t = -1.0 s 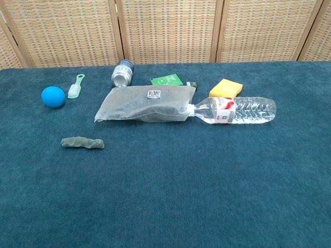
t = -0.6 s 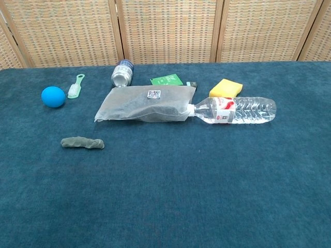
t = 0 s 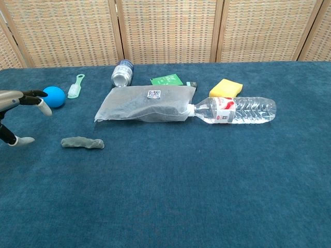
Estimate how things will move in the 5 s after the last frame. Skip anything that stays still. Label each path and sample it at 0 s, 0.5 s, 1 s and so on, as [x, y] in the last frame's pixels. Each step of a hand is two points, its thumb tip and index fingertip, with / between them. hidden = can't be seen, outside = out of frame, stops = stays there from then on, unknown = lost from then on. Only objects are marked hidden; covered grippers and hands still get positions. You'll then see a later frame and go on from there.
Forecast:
grey-green putty strip: [82, 143] [82, 143] [83, 142] [83, 143] [84, 144] [84, 144] [85, 137] [101, 103] [152, 63] [191, 58] [204, 61]
left robot hand: [34, 139]/[50, 115] [57, 143]/[66, 129] [70, 143]/[78, 131] [73, 146]/[78, 135] [74, 147]/[78, 138] [74, 148]/[76, 141] [75, 141]/[76, 134] [91, 111]/[90, 102] [145, 78]/[142, 66] [184, 75]/[179, 64] [197, 77]/[191, 67]
right robot hand: outside outside outside outside outside outside outside outside outside [302, 31]/[288, 12] [262, 60]/[246, 37]

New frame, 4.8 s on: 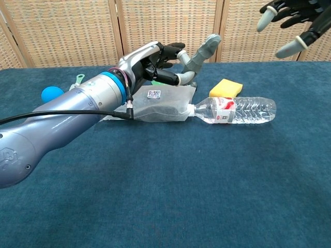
grey-green putty strip: [202, 58] [208, 66] [212, 66] [218, 65] [219, 65] [219, 65] [216, 63] [215, 52] [224, 42] [247, 40] [261, 46]
left robot hand: [194, 74]/[189, 64] [201, 82]/[195, 72] [205, 82]/[199, 74] [210, 82]/[204, 74] [211, 82]/[205, 74] [212, 83]/[206, 75] [208, 83]/[202, 76] [186, 84]/[182, 78] [143, 79]/[139, 74] [65, 63]/[63, 58] [17, 51]/[15, 48]
right robot hand: [277, 55]/[258, 30] [239, 68]/[227, 47] [230, 63]/[223, 47] [226, 63]/[221, 49] [226, 62]/[222, 51] [225, 61]/[223, 53] [221, 58]/[221, 50] [231, 39]/[232, 30] [245, 29]/[246, 20] [266, 35]/[265, 25] [278, 39]/[277, 30]

